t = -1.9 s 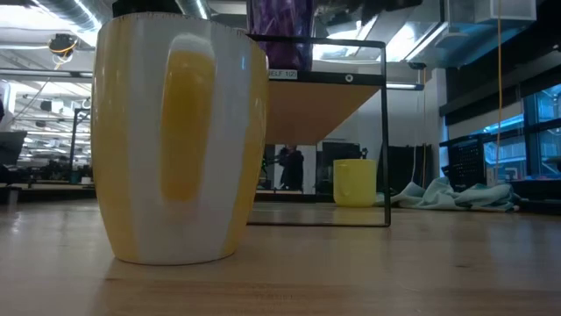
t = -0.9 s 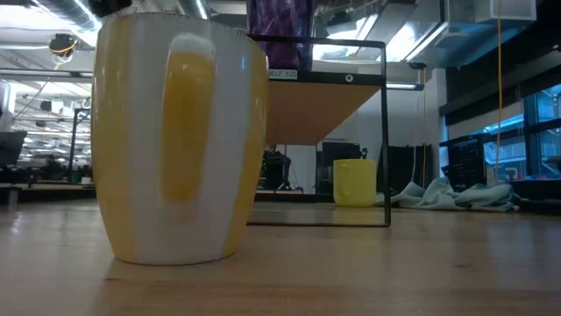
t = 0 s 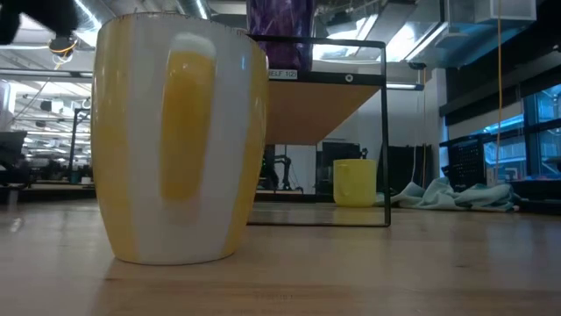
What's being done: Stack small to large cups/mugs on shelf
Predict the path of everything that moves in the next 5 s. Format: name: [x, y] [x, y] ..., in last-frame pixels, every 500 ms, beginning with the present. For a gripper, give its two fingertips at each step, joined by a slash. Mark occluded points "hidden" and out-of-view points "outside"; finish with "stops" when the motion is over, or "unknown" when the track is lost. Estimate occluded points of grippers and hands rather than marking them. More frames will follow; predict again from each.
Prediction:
yellow and white striped mug: [180, 139] [180, 139] [180, 139] [180, 139] [180, 139] [177, 136] [179, 127] [202, 117] [325, 95] [370, 62] [416, 30]
right gripper: outside outside outside [262, 15]/[309, 37] [245, 40]/[290, 67] [235, 57]/[278, 89] [264, 70]/[286, 98] [293, 73]/[309, 90] [373, 57]/[387, 70] outside outside

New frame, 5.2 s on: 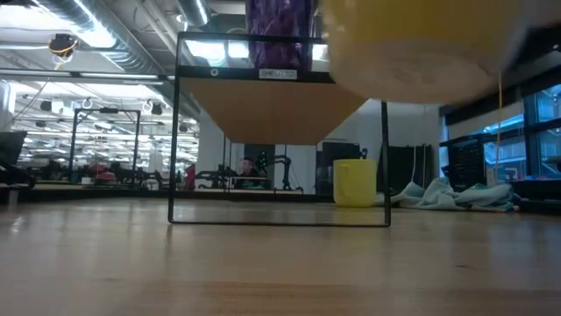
yellow and white striped mug: [434, 18] [234, 3] [122, 16] [116, 63] [124, 93] [134, 119] [148, 126] [162, 132] [173, 138] stops
right gripper: outside outside outside [197, 39]/[210, 53] [199, 59]/[212, 71] [201, 74]/[216, 85] [208, 72]/[226, 83] [214, 70]/[236, 80] [219, 68]/[244, 77] outside outside

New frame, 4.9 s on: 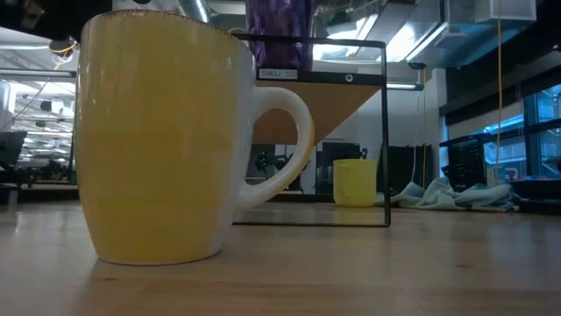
yellow and white striped mug: [173, 138] [173, 138] [162, 134] [150, 130] [139, 126] [138, 127] [129, 123] [62, 107] [58, 94] [63, 110] [65, 132]
left gripper: [145, 48]/[123, 61] [158, 66]/[140, 79] [152, 75]/[138, 85] [146, 83]/[136, 92] [140, 92]/[133, 98] [139, 93]/[133, 99] [133, 89]/[127, 96] [57, 75]/[55, 81] [48, 68]/[47, 73] [55, 85]/[53, 90] [59, 109]/[58, 113]

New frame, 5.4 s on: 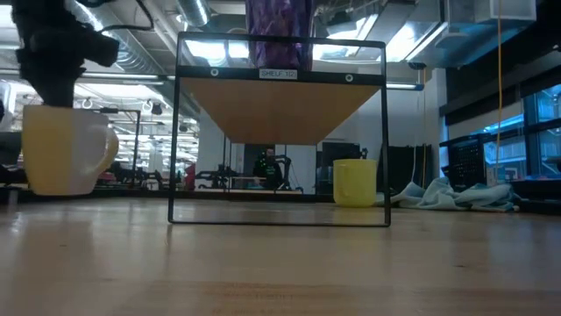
yellow and white striped mug: [67, 150] [78, 156] [90, 163] [101, 168] [106, 168] [111, 168] stops
left gripper: [63, 127]/[61, 131] [78, 134]/[76, 138] [93, 142]/[90, 145] [105, 148]/[102, 150] [108, 148]/[105, 151] [111, 149]/[108, 151] [117, 148]/[110, 147] [119, 119]/[105, 113] [143, 109]/[138, 106] [152, 136]/[148, 133] [148, 150]/[145, 147]

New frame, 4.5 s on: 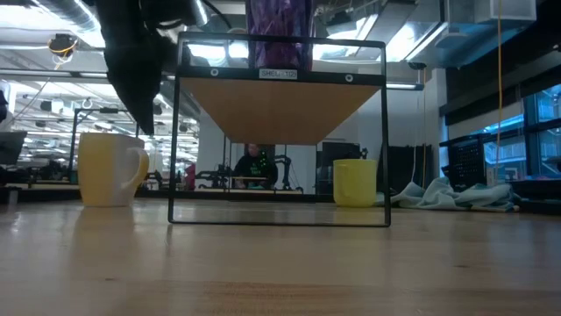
yellow and white striped mug: [112, 169] [112, 169] [113, 169] [114, 169] [114, 169] [114, 169] [122, 169] [133, 170] [143, 170] [148, 170] [147, 170]
left gripper: [152, 136]/[148, 133] [148, 150]/[145, 147] [121, 149]/[117, 146] [95, 141]/[91, 139] [74, 106]/[70, 104] [64, 124]/[60, 121] [98, 143]/[94, 140] [130, 149]/[124, 147] [148, 156]/[141, 155] [161, 160]/[152, 158] [173, 140]/[163, 137]

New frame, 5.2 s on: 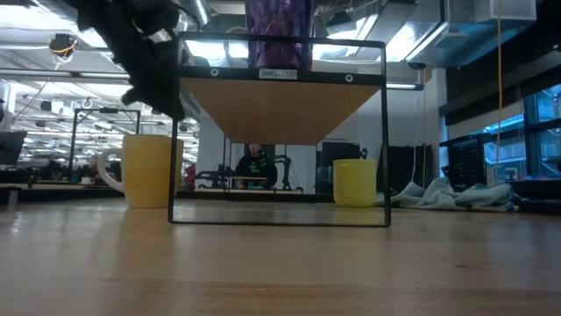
yellow and white striped mug: [147, 170] [147, 170] [147, 170] [147, 170] [147, 170] [147, 170] [145, 170] [144, 160] [160, 118] [175, 77] [201, 64]
left gripper: [181, 121]/[174, 117] [146, 118]/[159, 113] [126, 118]/[139, 116] [122, 131]/[136, 128] [124, 133]/[138, 131] [126, 141]/[139, 138] [125, 149]/[133, 147] [124, 147]/[129, 145] [140, 107]/[146, 105] [156, 68]/[162, 66] [184, 54]/[189, 53]

